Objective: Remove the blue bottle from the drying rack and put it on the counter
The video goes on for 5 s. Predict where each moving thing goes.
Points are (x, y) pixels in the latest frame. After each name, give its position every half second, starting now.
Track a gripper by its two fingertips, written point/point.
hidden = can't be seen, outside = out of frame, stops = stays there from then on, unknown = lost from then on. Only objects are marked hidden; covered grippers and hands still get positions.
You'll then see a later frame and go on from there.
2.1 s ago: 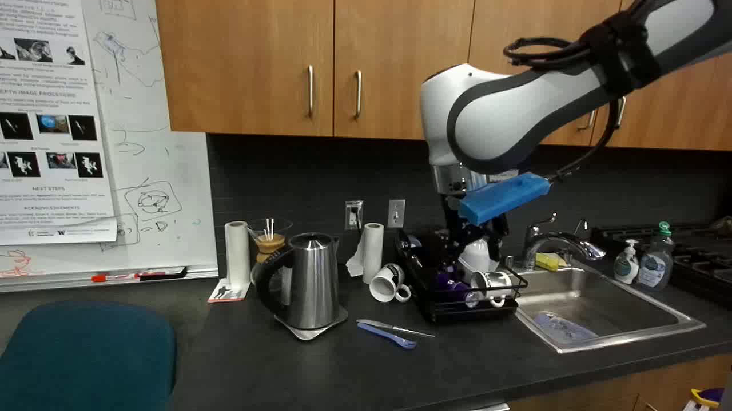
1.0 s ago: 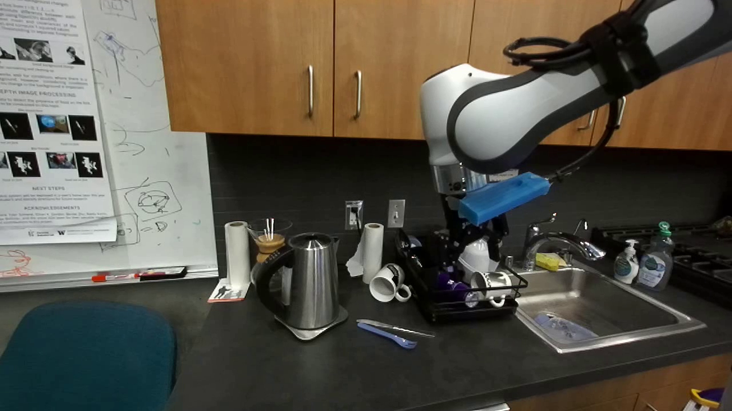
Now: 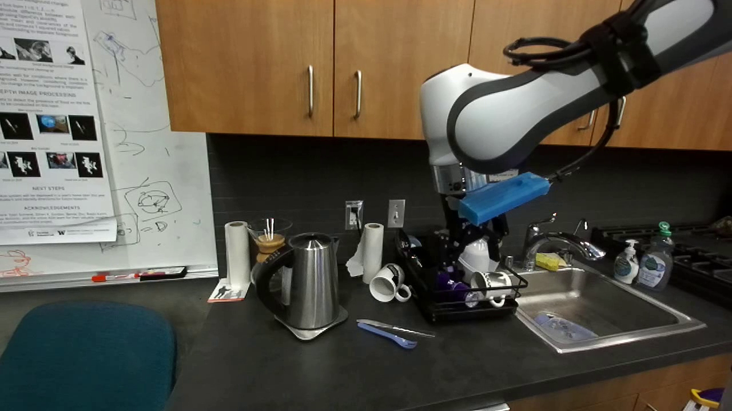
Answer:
gripper: (492, 262)/(456, 281) (491, 274)/(456, 295) (492, 293)/(460, 316) (483, 277)/(452, 297) (458, 263)/(425, 275) (451, 268)/(419, 280) (450, 268)/(419, 280) (451, 269)/(421, 281) (471, 263)/(442, 273) (475, 269)/(446, 279) (468, 284)/(441, 294)

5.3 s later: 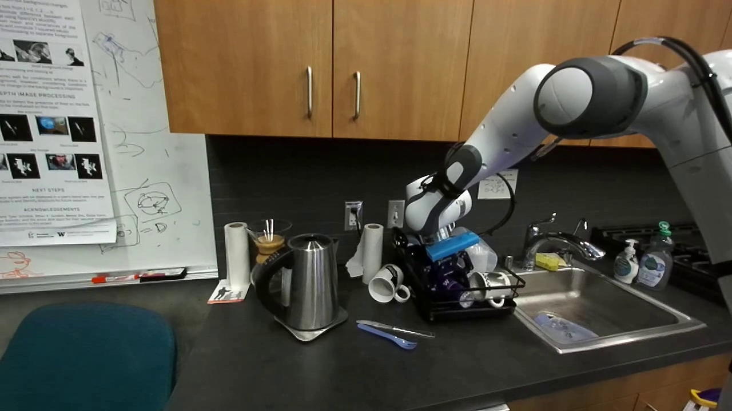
purple-blue pump bottle: (447, 283) (447, 282) (446, 281) (449, 258) (452, 261) (457, 266) (461, 263) (458, 271) (444, 265) (415, 260) (396, 276)
gripper: (468, 286)/(442, 297) (465, 291)/(449, 299) (464, 286)/(450, 292) (465, 258)/(451, 265) (467, 263)/(454, 271) (472, 270)/(457, 278) (478, 264)/(462, 272) (475, 273)/(459, 282) (464, 264)/(450, 277) (442, 250)/(434, 265) (414, 274)/(406, 289)

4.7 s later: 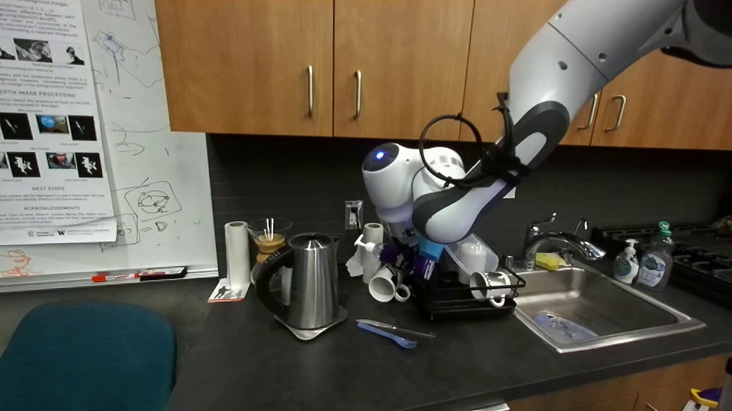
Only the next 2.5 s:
purple-blue pump bottle: (401, 258) (393, 290) (404, 314) (406, 321) (408, 328) (411, 335)
blue plastic fork: (389, 337) (389, 337) (389, 337) (372, 348) (355, 359) (340, 369)
gripper: (423, 258)/(415, 273) (416, 289)/(409, 305) (425, 312)/(417, 327) (432, 304)/(420, 324) (438, 289)/(420, 313) (453, 285)/(428, 302)

